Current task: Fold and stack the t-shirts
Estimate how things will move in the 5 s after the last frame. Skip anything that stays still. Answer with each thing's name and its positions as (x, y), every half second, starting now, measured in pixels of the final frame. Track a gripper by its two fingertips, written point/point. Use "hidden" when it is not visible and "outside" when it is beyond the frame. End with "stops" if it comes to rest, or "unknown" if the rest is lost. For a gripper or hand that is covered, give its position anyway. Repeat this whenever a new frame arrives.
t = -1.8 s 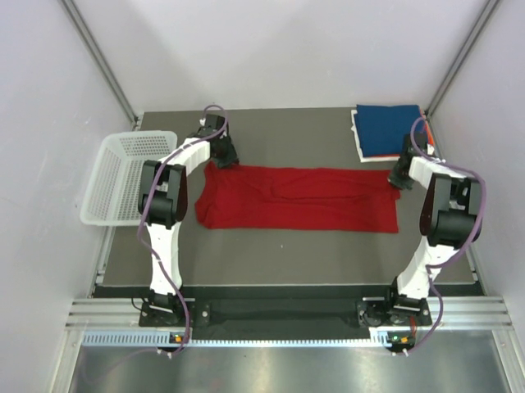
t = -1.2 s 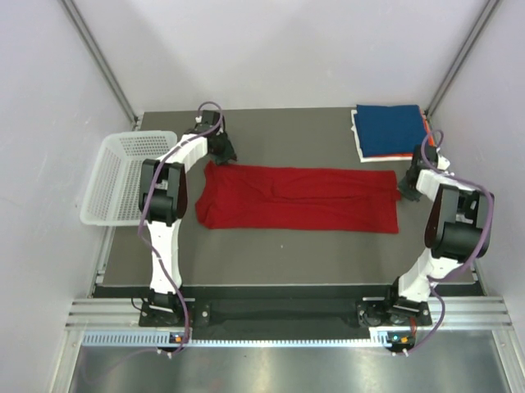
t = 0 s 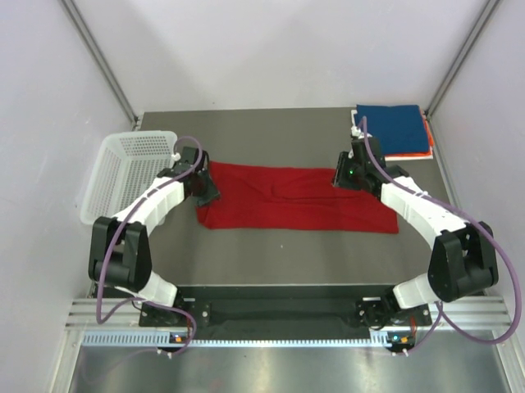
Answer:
red t-shirt: (295, 199) (295, 199) (295, 199) (296, 198) (296, 196) (297, 193) (294, 185) (294, 183) (294, 187) (297, 195) (297, 196)
robot's left gripper: (212, 203)/(218, 200) (206, 221)/(206, 221) (200, 228)/(200, 228) (197, 192)/(202, 190) (221, 198)/(227, 195) (223, 177)/(229, 175) (226, 151)/(233, 148) (225, 162)/(232, 158) (229, 159)/(236, 155) (231, 153)/(238, 150) (221, 168)/(229, 164)
robot's right gripper: (333, 181)/(340, 182) (331, 181)/(338, 182) (329, 179)/(336, 180) (330, 183)/(338, 184) (335, 187)/(344, 189) (341, 193)/(351, 194) (337, 175)/(349, 176) (335, 190)/(346, 190) (338, 206)/(349, 209) (332, 212)/(343, 216) (334, 210)/(346, 209)

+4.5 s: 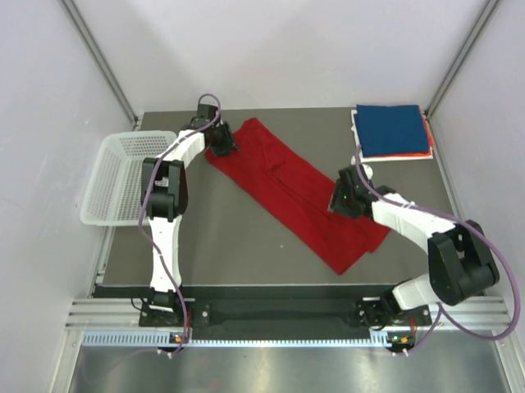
red t-shirt: (297, 196) (297, 196) (297, 199) (292, 201) (292, 201) (289, 195) (286, 192) (286, 192) (286, 192) (282, 195) (276, 199)
robot's left gripper: (230, 153)/(238, 150) (221, 169)/(228, 165) (233, 152)/(240, 149) (226, 154)/(235, 151) (234, 157)/(236, 155) (238, 138)/(239, 138) (223, 167)/(231, 163) (250, 236)/(259, 232) (262, 238)/(270, 235) (250, 240)/(250, 240) (227, 240)/(237, 235)
robot's right gripper: (331, 209)/(343, 212) (334, 210)/(346, 210) (319, 223)/(331, 226) (299, 180)/(313, 181) (310, 179)/(322, 178) (318, 184)/(330, 184) (322, 205)/(335, 205) (330, 223)/(342, 223) (331, 229)/(343, 229) (331, 235)/(343, 236) (322, 247)/(333, 247)

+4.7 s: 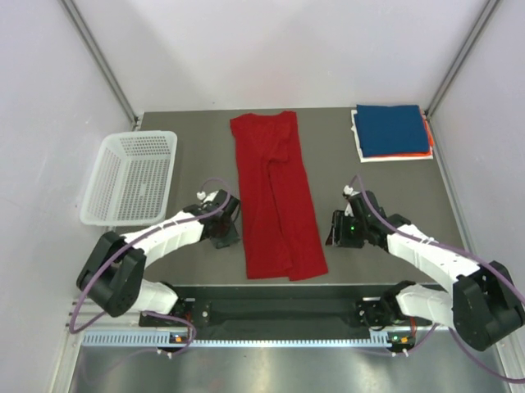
robot's left gripper: (229, 244)/(236, 242) (239, 249)/(249, 245) (248, 266)/(251, 265) (227, 265)/(231, 264) (237, 260)/(246, 259) (231, 266)/(238, 265) (226, 267)/(234, 265) (224, 267)/(232, 264) (229, 269)/(240, 266) (225, 272)/(237, 268) (232, 274)/(238, 272)
robot's right gripper: (328, 243)/(338, 244) (320, 248)/(331, 248) (317, 249)/(326, 249) (313, 260)/(314, 260) (313, 262)/(318, 262) (288, 258)/(296, 258) (270, 266)/(278, 265) (271, 266)/(271, 266) (273, 272)/(274, 272) (281, 268)/(291, 267) (313, 275)/(323, 276)

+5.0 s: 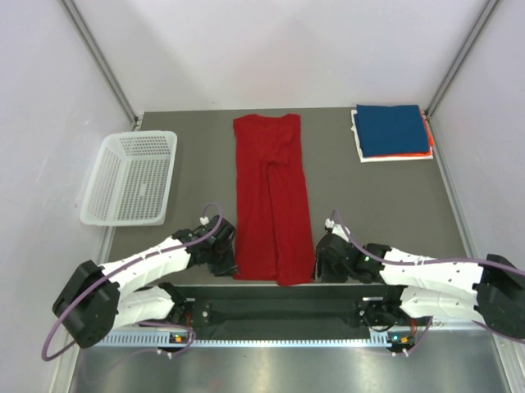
red t-shirt: (272, 201) (272, 201) (272, 201) (272, 189) (271, 176) (270, 167) stops
robot's left gripper: (233, 274)/(237, 273) (235, 274)/(235, 274) (238, 273)/(238, 273) (237, 250)/(237, 250) (243, 196)/(243, 196) (240, 171)/(240, 171) (235, 166)/(235, 166) (237, 160)/(237, 160) (222, 162)/(228, 158) (240, 168)/(240, 168) (242, 160)/(243, 160)
robot's right gripper: (313, 275)/(323, 276) (315, 277)/(315, 277) (316, 273)/(316, 273) (313, 247)/(314, 247) (308, 200)/(308, 200) (302, 167)/(302, 167) (303, 162)/(303, 162) (300, 161)/(300, 161) (303, 154)/(310, 155) (304, 160)/(306, 160) (301, 161)/(304, 161)

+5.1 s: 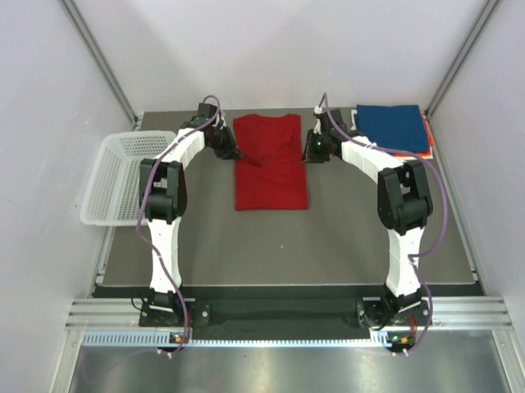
robot's left gripper: (240, 157)/(242, 157) (233, 154)/(237, 152) (236, 155)/(241, 152) (237, 155)/(241, 153) (237, 159)/(237, 159) (236, 158)/(236, 158) (224, 159)/(230, 155) (221, 197)/(231, 192) (229, 215)/(239, 208) (231, 219)/(242, 212) (235, 215)/(243, 209)
robot's right gripper: (301, 161)/(304, 162) (297, 153)/(304, 153) (296, 160)/(303, 159) (296, 159)/(301, 159) (300, 159)/(300, 159) (300, 157)/(300, 157) (305, 159)/(316, 161) (311, 189)/(326, 193) (310, 197)/(327, 202) (295, 201)/(311, 205) (295, 203)/(308, 206)

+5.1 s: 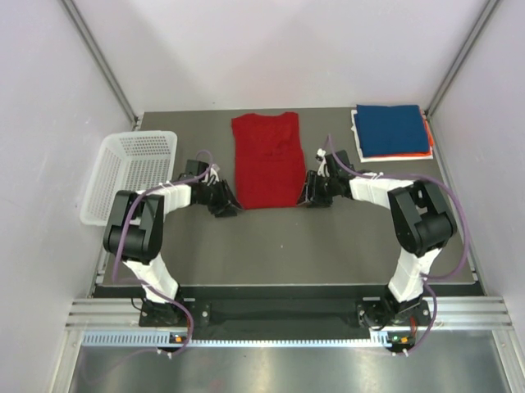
red t-shirt: (269, 162) (269, 162) (269, 164) (269, 165) (270, 173) (271, 183) (272, 187) (272, 180) (271, 172) (271, 165) (272, 160)
robot's left gripper: (238, 213)/(243, 210) (240, 212)/(240, 212) (229, 217)/(236, 212) (232, 217)/(241, 211) (239, 213)/(239, 213) (240, 227)/(240, 227) (238, 240)/(238, 240) (239, 217)/(239, 217) (237, 173)/(237, 173) (240, 150)/(240, 150) (243, 132)/(243, 132)
robot's right gripper: (297, 204)/(306, 206) (304, 207)/(304, 207) (301, 211)/(307, 212) (298, 207)/(309, 210) (304, 211)/(304, 211) (311, 223)/(311, 223) (316, 234)/(316, 234) (315, 215)/(315, 215) (305, 177)/(305, 177) (305, 146)/(305, 146) (301, 139)/(301, 139)

